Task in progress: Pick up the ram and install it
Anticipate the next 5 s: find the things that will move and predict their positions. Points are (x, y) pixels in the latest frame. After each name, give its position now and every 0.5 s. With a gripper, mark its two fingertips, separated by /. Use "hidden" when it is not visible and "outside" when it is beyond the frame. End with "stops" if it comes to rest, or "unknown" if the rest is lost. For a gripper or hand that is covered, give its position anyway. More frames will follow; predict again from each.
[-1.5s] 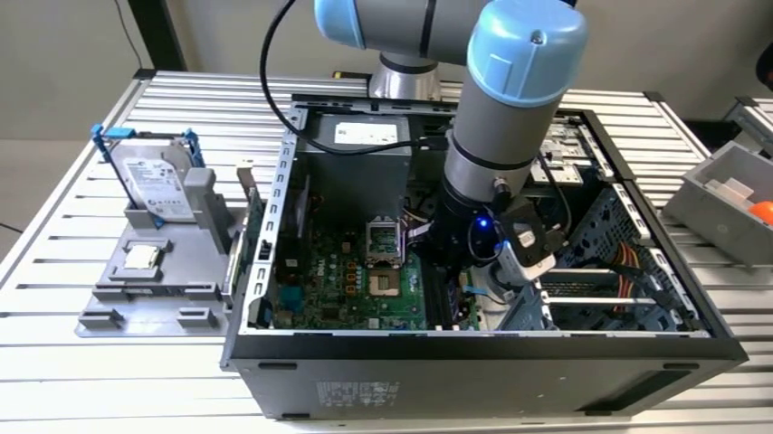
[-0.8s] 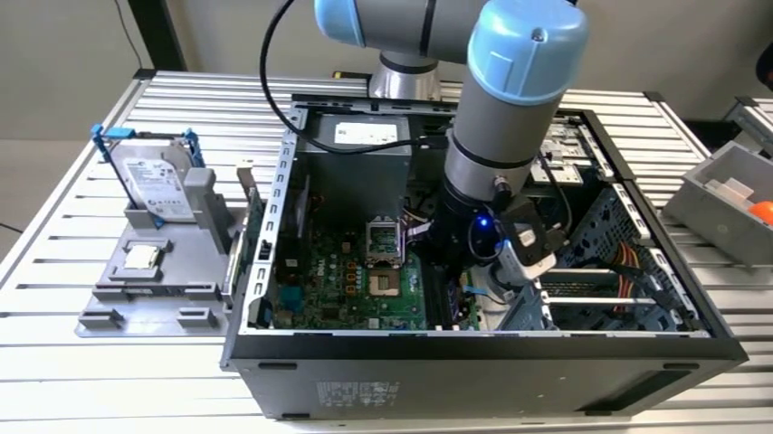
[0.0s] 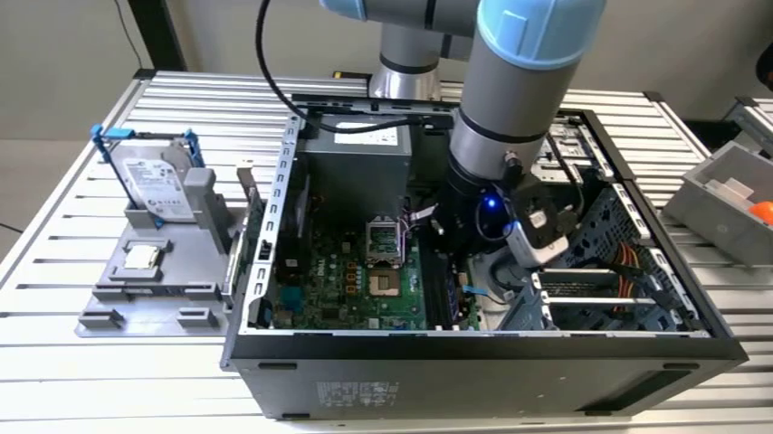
gripper: (489, 261)/(420, 261) (491, 255)/(421, 255) (454, 261)/(454, 261) stops

